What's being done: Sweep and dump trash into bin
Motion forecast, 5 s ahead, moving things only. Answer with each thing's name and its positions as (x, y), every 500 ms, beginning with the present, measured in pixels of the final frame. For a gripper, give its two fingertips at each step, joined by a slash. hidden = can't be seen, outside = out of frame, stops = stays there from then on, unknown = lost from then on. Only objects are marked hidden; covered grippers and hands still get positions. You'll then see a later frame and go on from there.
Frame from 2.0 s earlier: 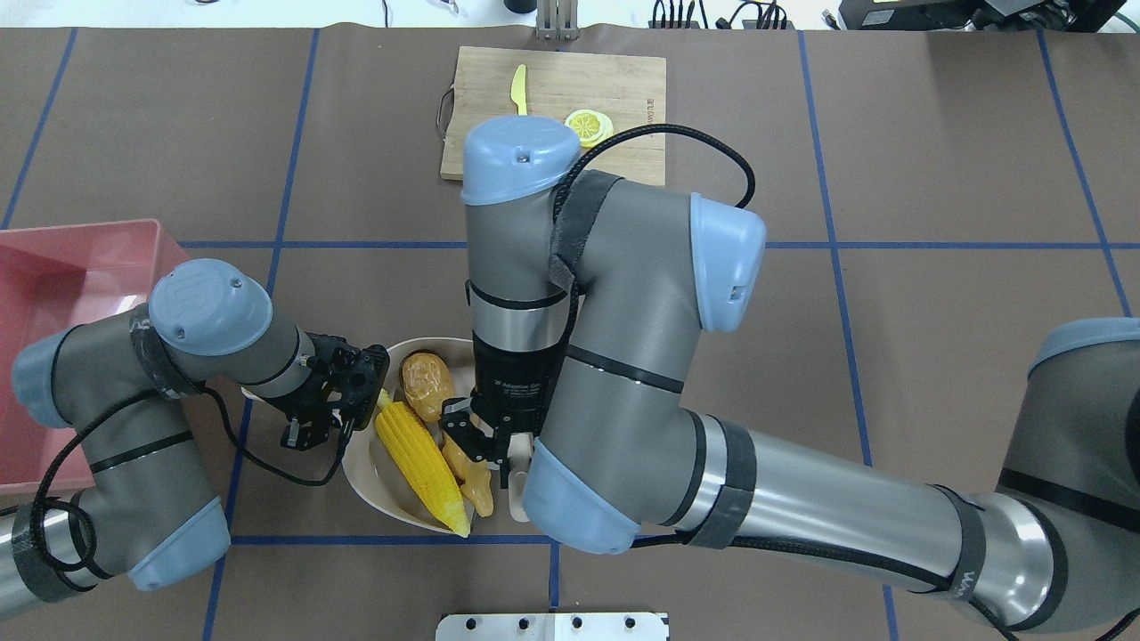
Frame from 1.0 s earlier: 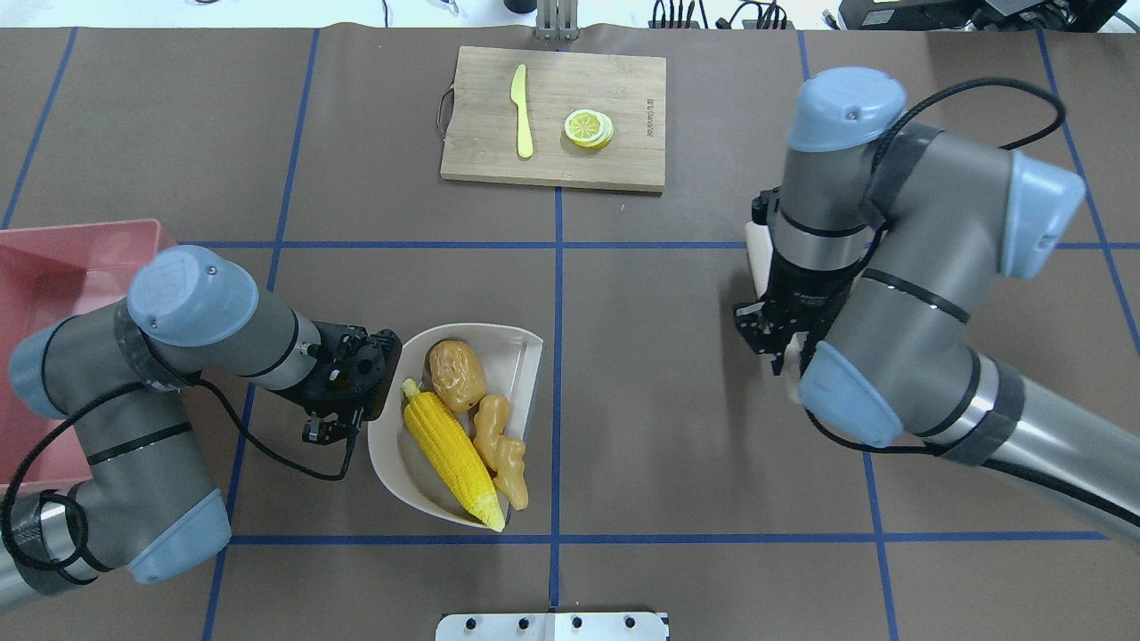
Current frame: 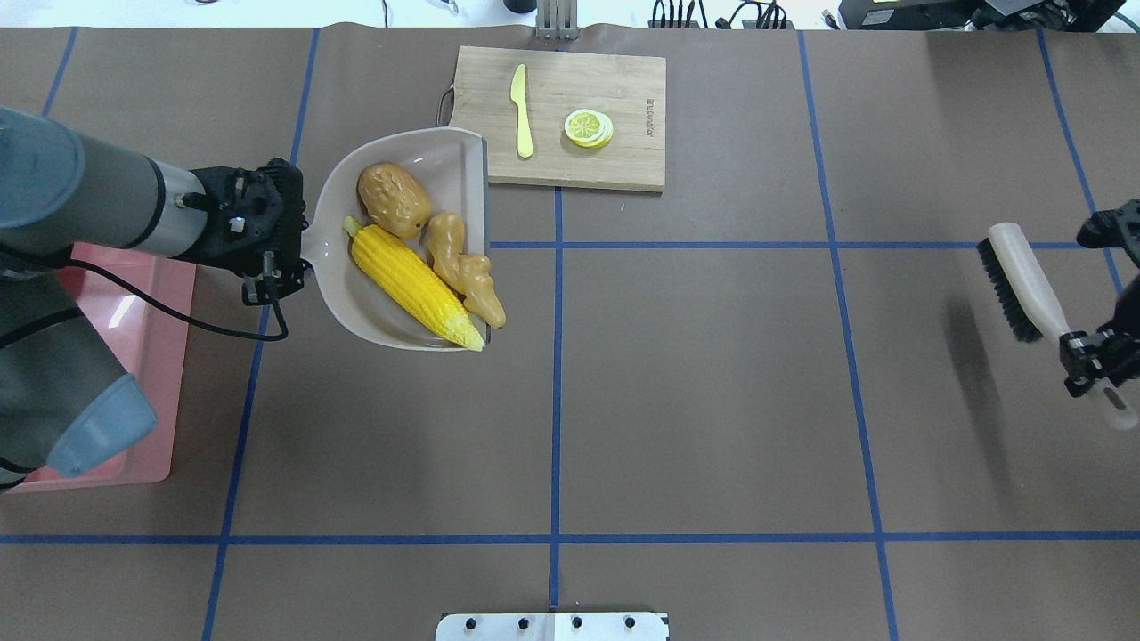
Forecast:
white dustpan: (370, 237) (236, 248) (101, 259) hidden hidden hidden hidden hidden hidden hidden hidden
white brush with black bristles: (1046, 315) (1075, 331) (1104, 348) (1126, 360) (1123, 364) stops
yellow corn cob: (411, 283) (264, 296) (117, 309) (2, 335) hidden hidden hidden (59, 402) (97, 412) stops
brown potato: (394, 199) (249, 218) (105, 236) hidden hidden (46, 379) (89, 337) (124, 297) (131, 280) stops
tan ginger root: (463, 269) (308, 274) (152, 279) (18, 296) hidden hidden hidden (90, 443) (85, 464) stops
robot's left gripper: (325, 256)/(325, 256) (192, 231)/(192, 231) outside outside outside outside outside outside outside outside outside
robot's right gripper: (1065, 394)/(1089, 392) outside outside outside outside outside outside outside outside outside outside

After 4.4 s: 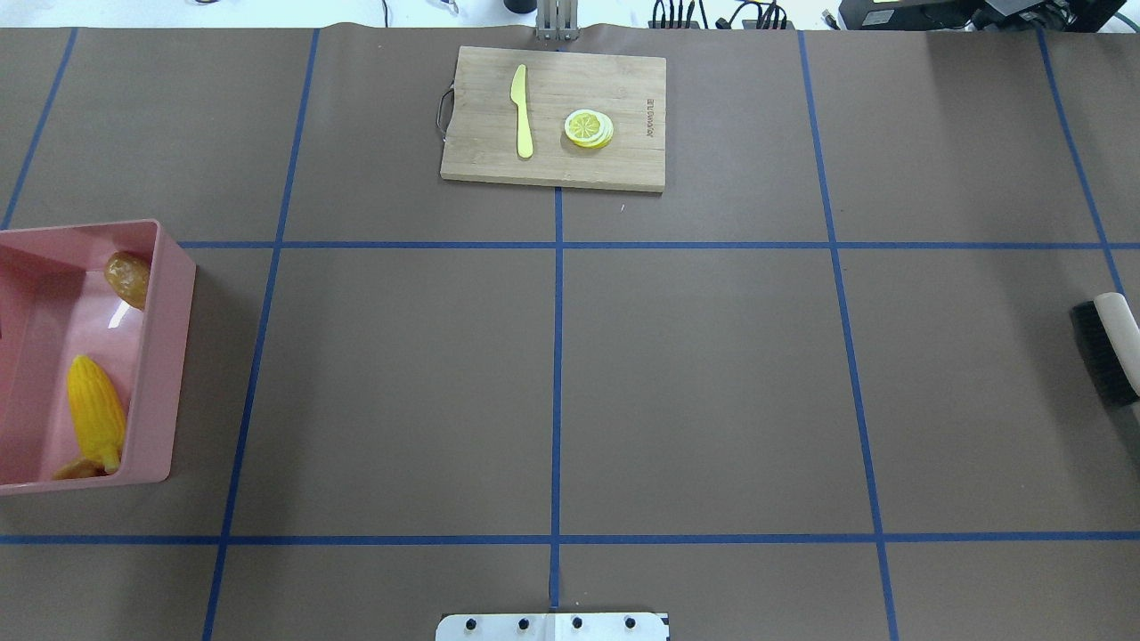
white dustpan: hidden hidden (121, 189) (187, 185) (326, 217) (405, 251) (434, 274) (440, 287) (447, 297) (454, 300) (462, 302)
robot's left gripper: outside outside (43, 234)/(43, 234) (147, 219)/(147, 219) (294, 237)/(294, 237) (369, 284)/(369, 284) (383, 277)/(383, 277) (388, 288)/(388, 288) (395, 298)/(395, 298) (409, 304)/(409, 304) (416, 302)/(416, 305)

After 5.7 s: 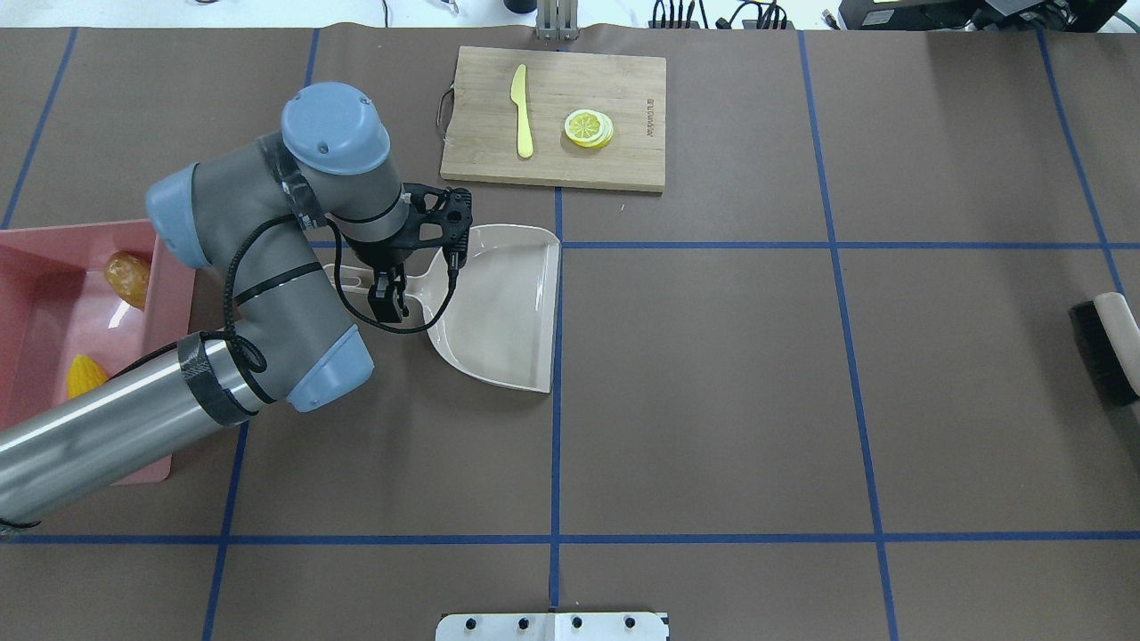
robot's left gripper: (412, 255)/(404, 314) (372, 213)/(366, 277) (263, 145)/(268, 211) (128, 121)/(147, 181) outside outside outside outside outside stops

